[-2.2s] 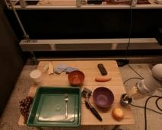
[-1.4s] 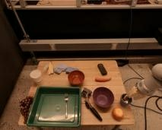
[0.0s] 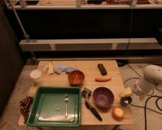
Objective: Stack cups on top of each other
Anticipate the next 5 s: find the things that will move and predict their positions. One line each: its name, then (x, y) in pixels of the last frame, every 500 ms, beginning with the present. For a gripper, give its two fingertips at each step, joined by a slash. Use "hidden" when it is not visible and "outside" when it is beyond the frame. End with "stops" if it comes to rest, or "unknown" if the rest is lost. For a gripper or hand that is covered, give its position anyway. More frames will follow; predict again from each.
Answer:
robot's right gripper: (137, 99)/(120, 97) (137, 99)/(120, 97) (135, 99)/(118, 97) (135, 99)/(118, 97) (135, 100)/(118, 97) (134, 100)/(118, 98) (133, 100)/(117, 98) (133, 101)/(116, 99) (132, 101)/(116, 99) (132, 101)/(115, 99) (128, 101)/(119, 100)

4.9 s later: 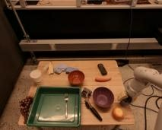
dark gray cup: (126, 100) (127, 100) (133, 98) (137, 95) (136, 93) (126, 84) (111, 70) (94, 61) (81, 57) (69, 55) (62, 54)
robot's right gripper: (129, 101)/(118, 100) (125, 101)/(124, 100) (130, 98)/(129, 98) (134, 95)/(133, 95) (134, 95)/(133, 95) (125, 87)/(124, 87) (108, 69)/(107, 69) (91, 61)/(90, 61) (72, 57)/(71, 57) (61, 55)/(60, 55) (61, 55)/(60, 55)

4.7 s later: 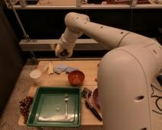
dark gray cup: (64, 54) (60, 53) (47, 54) (38, 59) (36, 62) (35, 65) (35, 67) (34, 69) (34, 70) (35, 71) (35, 71)
robot's right gripper: (61, 55)/(60, 55) (59, 54)/(58, 54) (44, 54)/(43, 54) (35, 59)/(34, 59) (34, 63)/(33, 63) (33, 65)/(32, 66) (33, 68)/(32, 68) (32, 70)/(30, 70) (32, 71)/(31, 71) (33, 71)/(31, 72) (36, 71)/(28, 72)

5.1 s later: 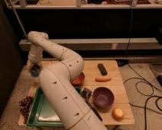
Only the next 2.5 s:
robot's right gripper: (36, 71)/(29, 72) (36, 71)/(29, 72) (36, 71)/(29, 72) (36, 71)/(29, 72) (37, 71)/(27, 72) (41, 70)/(24, 71)

